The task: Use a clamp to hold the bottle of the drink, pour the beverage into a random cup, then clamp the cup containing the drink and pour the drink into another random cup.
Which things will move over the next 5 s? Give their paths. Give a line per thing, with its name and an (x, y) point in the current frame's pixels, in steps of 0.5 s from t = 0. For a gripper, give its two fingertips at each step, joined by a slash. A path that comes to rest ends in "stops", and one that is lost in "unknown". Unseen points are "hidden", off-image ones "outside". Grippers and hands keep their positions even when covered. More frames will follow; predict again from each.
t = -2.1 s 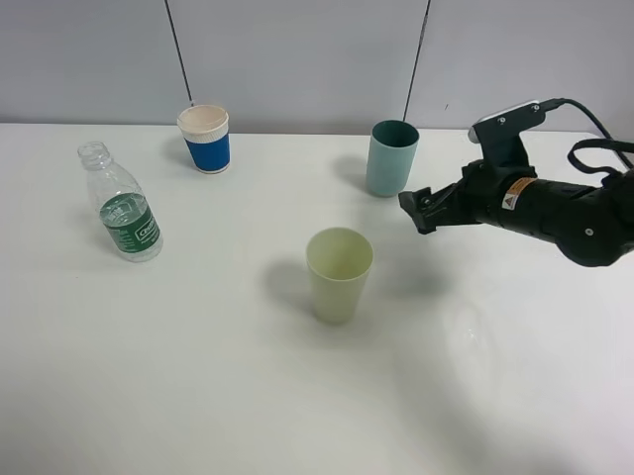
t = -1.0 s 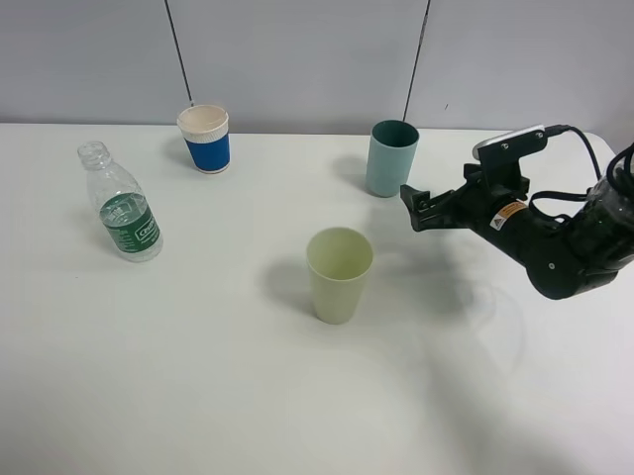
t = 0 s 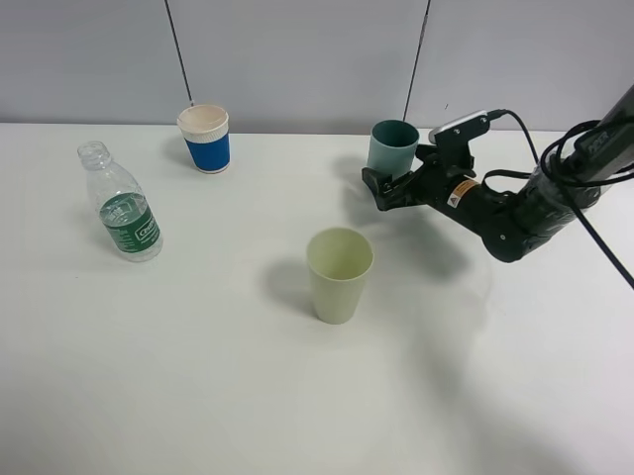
teal plastic cup: (391, 158) (387, 152) (382, 146) (375, 139) (360, 129) (344, 118) (341, 135) (345, 150) (344, 161) (339, 166) (335, 171)
black two-finger gripper: (363, 174)/(404, 159) (359, 170)/(399, 153) (356, 166)/(394, 147) (351, 162)/(387, 138) (340, 160)/(371, 117) (329, 158)/(354, 95) (330, 177)/(346, 101) (344, 188)/(333, 114) (354, 193)/(323, 125) (354, 194)/(316, 130) (352, 193)/(309, 134)

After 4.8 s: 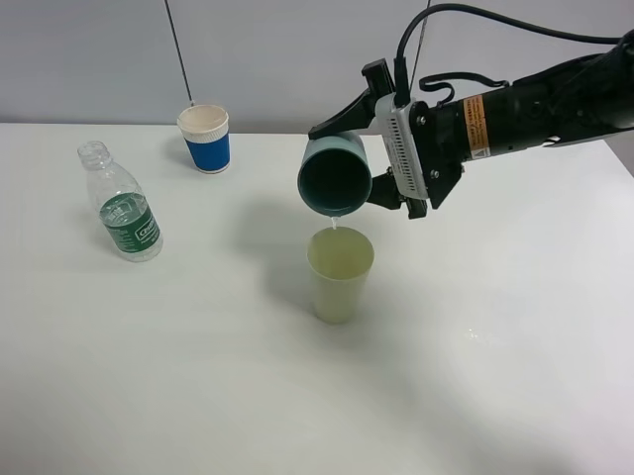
teal plastic cup: (335, 170) (334, 172) (335, 172) (334, 173) (330, 168) (327, 162) (321, 160) (316, 131) (324, 58) (338, 97) (351, 135)
black two-finger gripper: (352, 194)/(309, 134) (352, 192)/(308, 136) (352, 190)/(308, 139) (349, 186)/(304, 142) (342, 175)/(299, 140) (335, 164)/(294, 138) (327, 158)/(288, 139) (317, 145)/(293, 104) (302, 100)/(339, 42) (314, 128)/(352, 87) (326, 157)/(364, 132)

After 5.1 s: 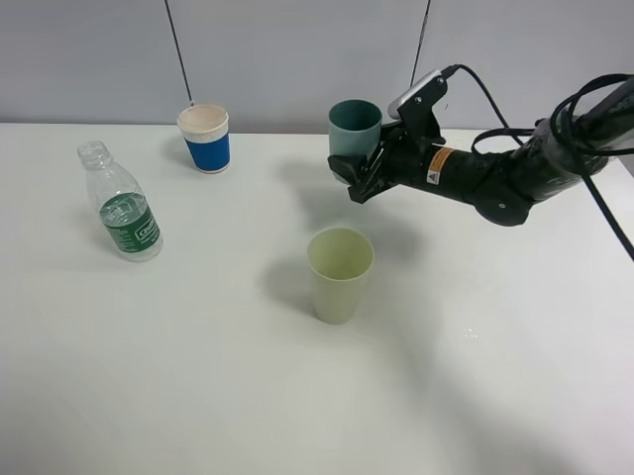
teal plastic cup: (354, 142) (355, 164) (356, 172) stops
black two-finger gripper: (328, 161)/(367, 140) (330, 180)/(369, 162) (331, 188)/(370, 168) (337, 144)/(371, 132) (345, 96)/(372, 91) outside outside outside outside outside outside

